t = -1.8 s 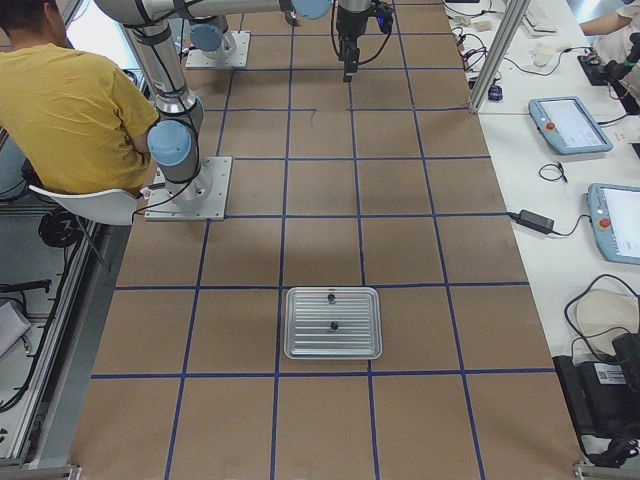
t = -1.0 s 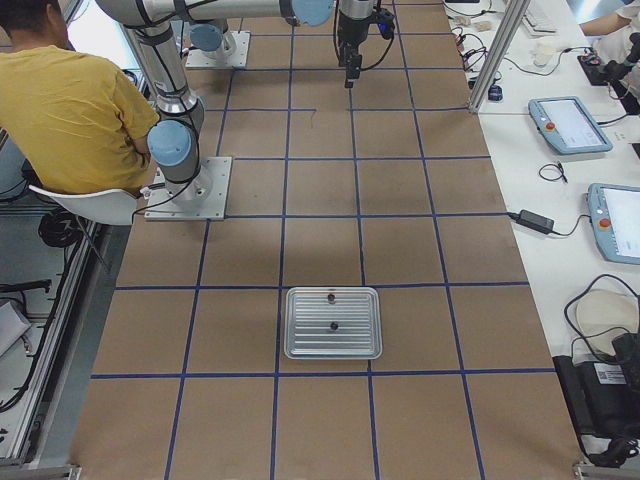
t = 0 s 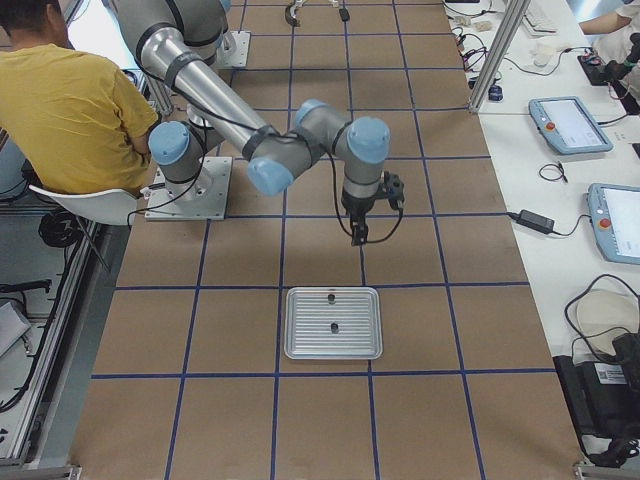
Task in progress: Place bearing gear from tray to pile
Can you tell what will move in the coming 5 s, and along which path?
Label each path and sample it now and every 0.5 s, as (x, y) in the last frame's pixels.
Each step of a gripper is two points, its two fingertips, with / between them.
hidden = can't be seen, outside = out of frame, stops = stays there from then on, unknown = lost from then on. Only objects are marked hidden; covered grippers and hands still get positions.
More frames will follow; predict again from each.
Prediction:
small black bearing gear: (334, 325) hidden hidden hidden hidden (354, 323) (360, 227) (366, 132) hidden hidden hidden
robot's left gripper: outside outside outside outside outside outside outside outside outside outside outside/(349, 3)
robot's right gripper: (351, 221)/(356, 249) (332, 302)/(335, 334) (331, 313)/(333, 341) (334, 319)/(335, 341) (336, 325)/(336, 337) (346, 318)/(347, 327) (383, 220)/(384, 227) (364, 119)/(363, 124) (343, 92)/(341, 97) (343, 90)/(340, 104) (370, 119)/(374, 138)

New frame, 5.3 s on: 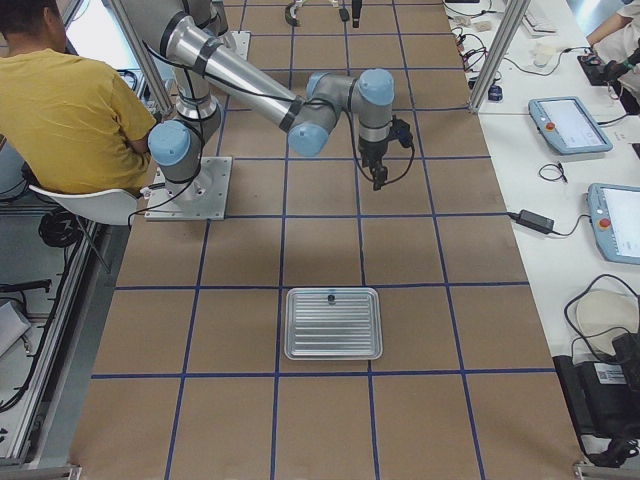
small black bearing gear: (331, 297) (331, 297) (331, 297) (331, 297) (331, 297) (331, 297) (331, 297) (331, 297) (341, 254) (352, 207) (360, 164)
robot's left gripper: (356, 15)/(356, 27) (351, 53)/(348, 65) (346, 76)/(340, 89) (345, 86)/(339, 99) (344, 91)/(339, 104) (342, 97)/(339, 103) (344, 95)/(342, 100) (349, 87)/(349, 88) (343, 92)/(342, 96) (343, 88)/(338, 101) (340, 94)/(338, 102)
robot's right gripper: (367, 165)/(377, 187) (336, 244)/(352, 270) (325, 283)/(347, 304) (323, 289)/(343, 306) (322, 290)/(341, 306) (324, 293)/(340, 306) (324, 293)/(340, 306) (328, 297)/(334, 302) (336, 286)/(341, 292) (359, 206)/(362, 212) (357, 162)/(358, 168)

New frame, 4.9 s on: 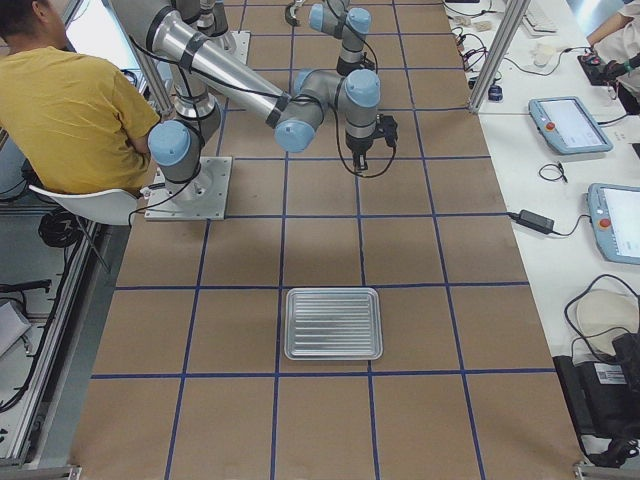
small black bearing gear: (361, 168) (354, 148) (347, 128) (338, 112) (330, 99) stops
robot's left gripper: (341, 92)/(337, 102) (340, 97)/(338, 100) (347, 74)/(347, 77) (354, 24)/(353, 27) (339, 7)/(339, 9) (326, 1)/(326, 4) (319, 5)/(320, 7) (318, 7)/(318, 10) (320, 1)/(321, 10) outside/(340, 5) (350, 8)/(353, 21)
robot's right gripper: (358, 166)/(359, 172) (355, 139)/(356, 144) (349, 123)/(348, 128) (336, 99)/(335, 104) (332, 96)/(330, 101) (356, 91)/(354, 106) (356, 71)/(357, 91) (340, 59)/(341, 80) (336, 64)/(337, 84) stops

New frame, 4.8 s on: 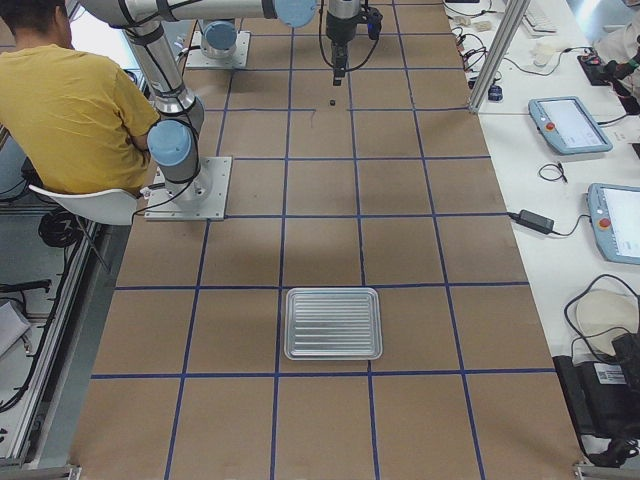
robot's left gripper: outside/(348, 9) (350, 22)/(353, 36) (345, 46)/(349, 61) (339, 70)/(341, 83) (334, 85)/(334, 99) (335, 92)/(335, 105) (335, 95)/(335, 106) (334, 98)/(334, 105) (335, 99)/(335, 103) (352, 69)/(352, 73) (352, 17)/(352, 21)

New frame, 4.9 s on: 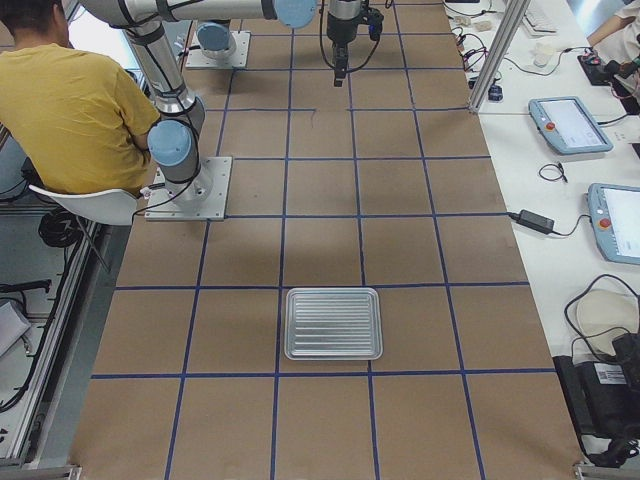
robot's left gripper: (354, 23)/(355, 27) (336, 6)/(337, 9) (322, 6)/(323, 8) (320, 9)/(321, 11) (321, 10)/(321, 13) (321, 7)/(322, 14) (321, 3)/(324, 13) (321, 6)/(322, 12) outside/(331, 6) outside outside

